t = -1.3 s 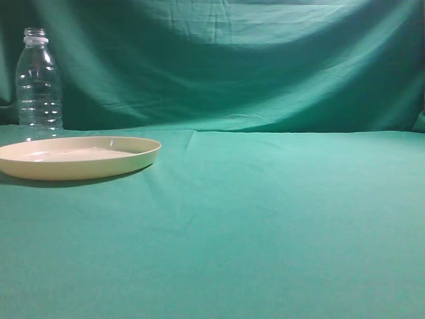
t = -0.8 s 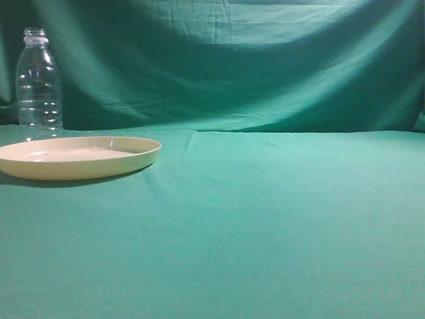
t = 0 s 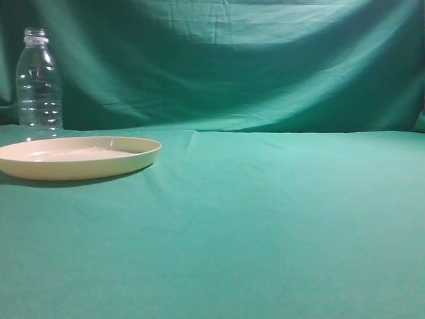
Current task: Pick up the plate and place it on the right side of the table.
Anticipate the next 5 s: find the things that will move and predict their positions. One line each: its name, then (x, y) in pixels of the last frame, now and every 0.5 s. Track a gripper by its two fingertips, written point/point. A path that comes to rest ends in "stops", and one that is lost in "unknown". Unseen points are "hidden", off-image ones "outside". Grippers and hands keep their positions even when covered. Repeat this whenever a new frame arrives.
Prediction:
cream round plate: (78, 158) (78, 158) (78, 158) (78, 158) (78, 158) (84, 153) (108, 138) (202, 48) (292, 62) (368, 129) (408, 163)
black robot gripper: outside outside outside (208, 61)/(238, 67) (134, 122)/(182, 127) (132, 147)/(174, 150) (166, 117)/(180, 118) outside outside outside outside

